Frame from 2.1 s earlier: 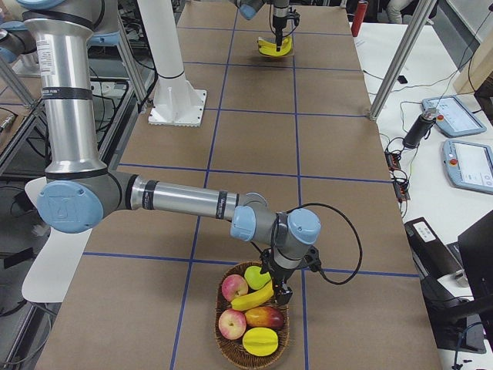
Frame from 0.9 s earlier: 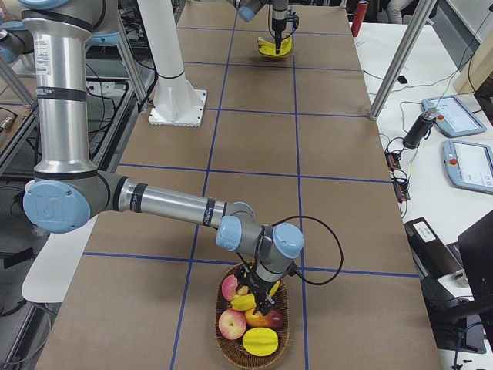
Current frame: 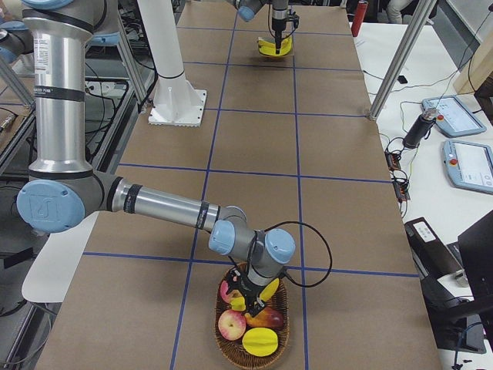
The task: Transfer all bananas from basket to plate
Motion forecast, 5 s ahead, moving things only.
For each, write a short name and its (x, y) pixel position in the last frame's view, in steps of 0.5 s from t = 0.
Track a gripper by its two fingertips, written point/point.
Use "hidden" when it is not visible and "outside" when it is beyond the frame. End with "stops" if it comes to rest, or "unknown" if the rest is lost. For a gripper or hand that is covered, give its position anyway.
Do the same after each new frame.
robot's right gripper: (229, 294)/(243, 313) (232, 293)/(246, 311) (235, 291)/(249, 309) (233, 294)/(247, 312) (237, 300)/(244, 309) (240, 298)/(248, 308) (254, 288)/(263, 298) (263, 277)/(270, 290) (268, 277)/(273, 291) (267, 290)/(272, 304) (270, 286)/(276, 300)

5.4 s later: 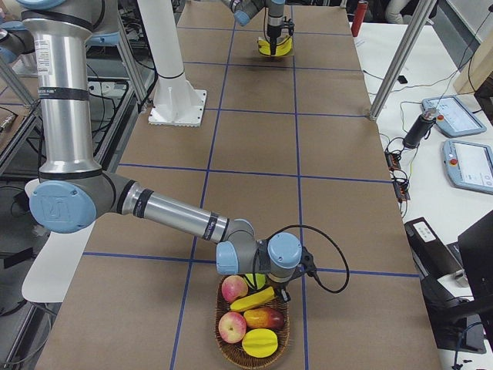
yellow banana: (254, 300) (254, 299) (254, 299) (254, 299) (254, 299) (254, 299) (255, 299) (255, 298) (260, 294) (273, 275) (289, 251)
robot's right gripper: (271, 280)/(277, 294) (272, 281)/(279, 294) (273, 282)/(279, 295) (272, 282)/(279, 295) (272, 286)/(278, 298) (272, 285)/(278, 297) (273, 283)/(279, 295) (273, 283)/(279, 293) (280, 276)/(285, 286) (283, 274)/(288, 285) (311, 246)/(315, 257)

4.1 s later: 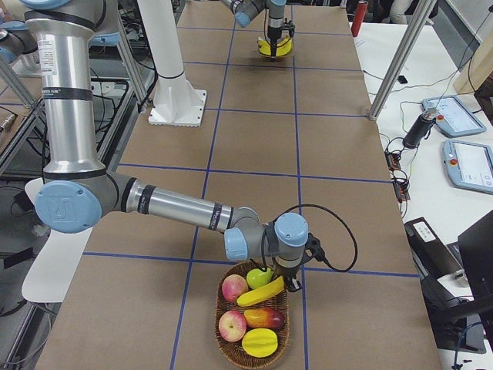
yellow banana: (261, 293) (277, 269) (293, 245) hidden hidden hidden hidden (258, 79) stops
robot's left gripper: (272, 53)/(272, 61) (272, 53)/(272, 62) (272, 53)/(272, 62) (272, 54)/(272, 62) (272, 62)/(272, 69) (262, 75)/(263, 74) (258, 71)/(261, 67) (259, 72)/(263, 66) (255, 78)/(260, 72) (253, 82)/(258, 76) (252, 85)/(257, 79)
robot's right gripper: (281, 276)/(287, 286) (287, 270)/(292, 281) (319, 231)/(323, 242) (329, 173)/(331, 182) (318, 126)/(318, 135) (299, 100)/(298, 108) (287, 85)/(285, 94) (280, 79)/(279, 88) (279, 77)/(278, 85) stops

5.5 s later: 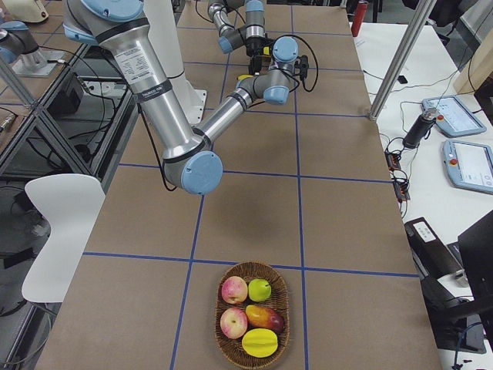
yellow banana: (255, 79) (256, 80) (260, 76) (271, 64) (276, 55) (276, 48) (276, 43) stops
robot's left gripper: (254, 86)/(256, 84) (254, 86)/(256, 84) (257, 88)/(259, 86) (270, 74)/(271, 73) (280, 56)/(279, 55) (280, 48)/(277, 49) (283, 40)/(279, 41) (284, 30)/(280, 32) (280, 31)/(276, 34) (277, 37)/(273, 40) (276, 38)/(272, 41)
robot's right gripper: (276, 76)/(276, 85) (277, 70)/(276, 90) (285, 68)/(283, 90) (294, 75)/(291, 97) (302, 95)/(299, 118) (303, 114)/(300, 136) (308, 142)/(309, 163) (304, 163)/(308, 182) (301, 168)/(305, 187) stops

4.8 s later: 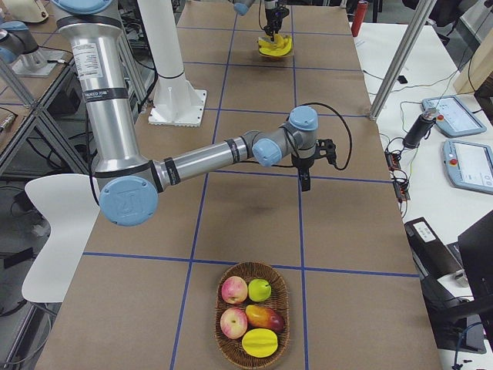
robot's left gripper: (276, 38)/(272, 41) (277, 39)/(273, 42) (280, 35)/(270, 42) (288, 26)/(279, 33) (295, 7)/(288, 15) outside outside outside outside stops
robot's right gripper: (301, 170)/(304, 190) (301, 172)/(305, 192) (302, 171)/(305, 191) (303, 182)/(308, 202) (304, 206)/(311, 228) (291, 228)/(296, 254) (280, 244)/(282, 274) (274, 243)/(274, 273) (279, 232)/(275, 261) stops

